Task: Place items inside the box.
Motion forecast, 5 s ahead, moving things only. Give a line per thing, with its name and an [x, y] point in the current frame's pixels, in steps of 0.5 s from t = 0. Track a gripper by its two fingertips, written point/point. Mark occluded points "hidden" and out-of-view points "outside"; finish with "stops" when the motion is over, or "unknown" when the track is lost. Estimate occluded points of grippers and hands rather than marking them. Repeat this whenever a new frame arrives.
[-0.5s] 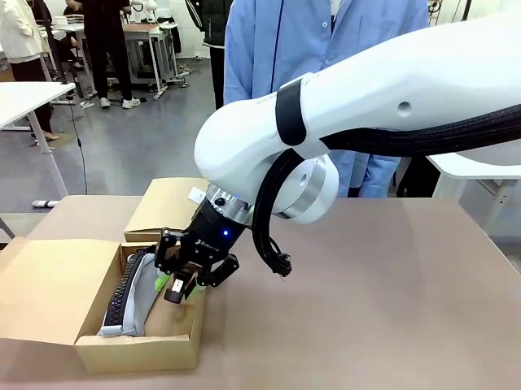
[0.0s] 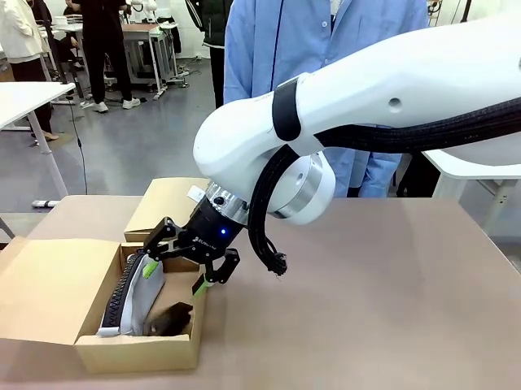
robot's left gripper: outside outside outside outside outside outside outside outside [18, 176]/[15, 159] [9, 202]/[2, 172] outside
robot's right gripper: [191, 294]/[147, 276] [220, 284]/[178, 261] [345, 281]/[333, 241] [351, 278]/[339, 236] [510, 219]/outside outside stops

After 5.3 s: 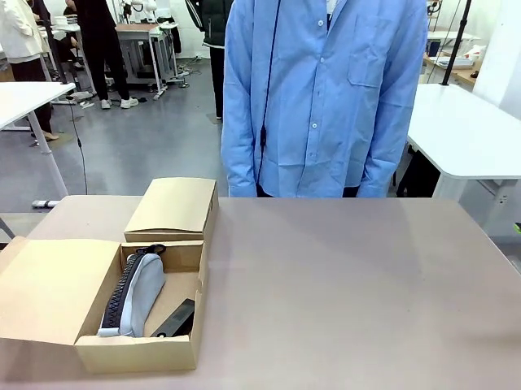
cardboard box with hinged lid: [103, 303] [103, 302] [103, 294] [105, 284] [126, 283] [135, 291] [140, 301] [143, 307] stops
robot's left gripper: outside [7, 304]/[22, 273] outside/[22, 265] [1, 276]/[32, 242] [52, 240]/[80, 214] [146, 252]/[158, 230] [188, 291]/[194, 264] [182, 285]/[191, 258] [78, 225]/[103, 211] [39, 223]/[36, 233] [36, 217]/[39, 222]

